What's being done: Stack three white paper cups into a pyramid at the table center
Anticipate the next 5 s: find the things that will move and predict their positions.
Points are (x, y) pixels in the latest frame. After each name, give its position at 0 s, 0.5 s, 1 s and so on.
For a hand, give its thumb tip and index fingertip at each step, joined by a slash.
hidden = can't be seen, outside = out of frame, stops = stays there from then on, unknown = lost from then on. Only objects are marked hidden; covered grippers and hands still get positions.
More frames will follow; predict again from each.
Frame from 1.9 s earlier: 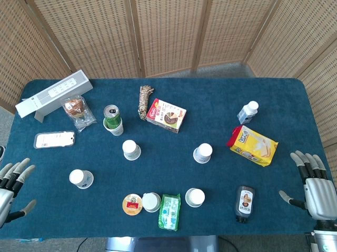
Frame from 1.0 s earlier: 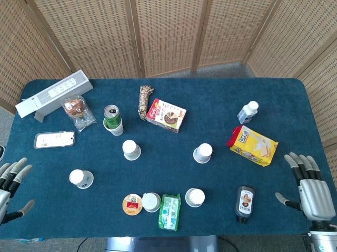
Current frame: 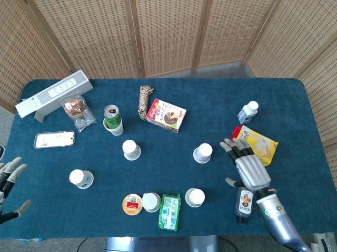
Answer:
white paper cup: (203, 153) (203, 153) (203, 154) (200, 156) (188, 161) (173, 166) (162, 170) (159, 173) (158, 172) (162, 171) (163, 170)
right robot hand: (226, 179)/(221, 143) (213, 171)/(207, 138) (204, 165)/(200, 135) (203, 164)/(199, 144) (192, 168)/(187, 150) (177, 172)/(169, 154) (166, 176)/(156, 159) (162, 180)/(152, 162) (161, 180)/(149, 157) (165, 179)/(151, 151) (178, 171)/(162, 141)

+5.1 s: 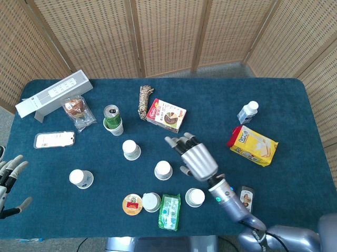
white paper cup: (82, 178) (82, 178) (82, 178) (82, 178) (82, 178) (82, 178) (82, 178) (85, 177) (98, 174) (122, 171) (136, 169)
left robot hand: (32, 198)/(28, 162) (30, 197)/(26, 161) (29, 194)/(24, 158) (38, 196)/(36, 161) (62, 193)/(66, 160) (71, 191)/(77, 160) (77, 188)/(83, 164) (81, 185)/(85, 166) (94, 181)/(99, 164) (118, 178)/(124, 160) (132, 176)/(138, 159)
right robot hand: (181, 168)/(166, 138) (226, 154)/(226, 120) (264, 156)/(279, 121) (275, 172)/(292, 135) (282, 172)/(301, 135) (283, 171)/(303, 135) (283, 171)/(303, 135) (282, 171)/(302, 135) stops

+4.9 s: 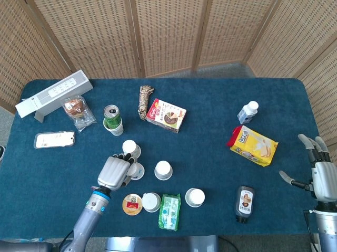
white paper cup: (134, 170) (143, 167) stops
white paper cup: (131, 150) (131, 150) (131, 150) (131, 150) (131, 150) (131, 150) (131, 150) (131, 151) (132, 147) (139, 151) (150, 164)
left robot hand: (131, 177)/(136, 160) (139, 174)/(145, 157) (143, 173)/(150, 150) (134, 172)/(143, 145) (121, 167)/(131, 138) (123, 162)/(134, 134) (127, 159)/(136, 134) (127, 157)/(132, 138) (126, 154)/(132, 134) (132, 158)/(140, 138) (142, 169)/(152, 150)

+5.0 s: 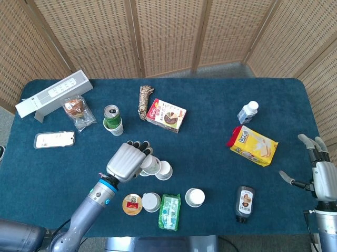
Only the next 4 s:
white paper cup: (150, 164) (153, 164) (157, 162) stops
left robot hand: (142, 169)/(152, 150) (145, 170)/(155, 151) (149, 168)/(158, 149) (149, 169)/(158, 150) (149, 170)/(160, 148) (144, 169)/(157, 143) (124, 162)/(137, 133) (95, 164)/(105, 132) (62, 177)/(65, 144)

